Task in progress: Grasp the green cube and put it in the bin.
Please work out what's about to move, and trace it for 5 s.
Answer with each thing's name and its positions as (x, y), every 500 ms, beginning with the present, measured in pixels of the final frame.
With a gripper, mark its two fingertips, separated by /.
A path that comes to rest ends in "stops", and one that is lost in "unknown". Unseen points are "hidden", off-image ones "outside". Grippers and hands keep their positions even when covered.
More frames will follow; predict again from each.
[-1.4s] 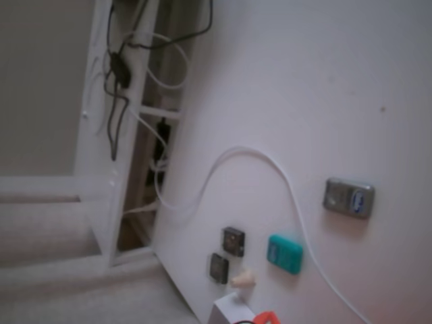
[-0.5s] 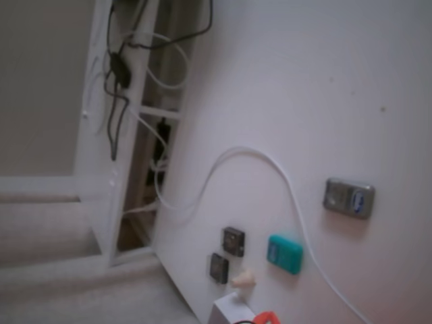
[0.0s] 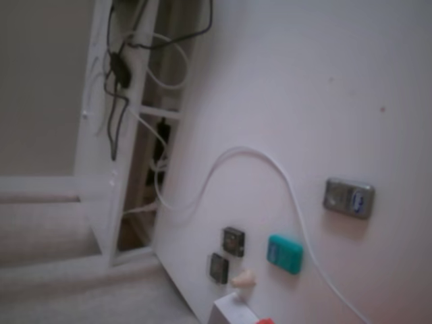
green dental floss box: (285, 254) (285, 254) (285, 254) (285, 254) (285, 254) (285, 254) (284, 255) (279, 252) (271, 246) hidden hidden
orange robot gripper: (267, 319)/(271, 321) (209, 291)/(219, 304) (152, 263)/(167, 287) (136, 235)/(151, 270) (243, 224)/(245, 263) (273, 226)/(276, 265) (277, 233)/(284, 272) (274, 233)/(282, 270) (264, 230)/(273, 263) outside outside

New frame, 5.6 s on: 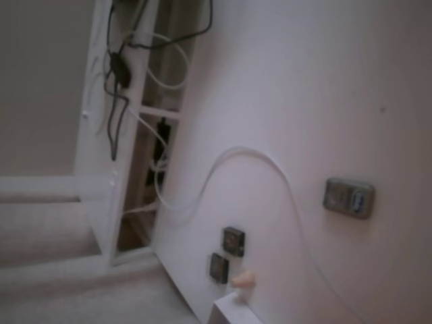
orange robot gripper: outside outside outside outside (228, 310)/(259, 315) (256, 306)/(273, 310) (270, 311)/(274, 313) stops

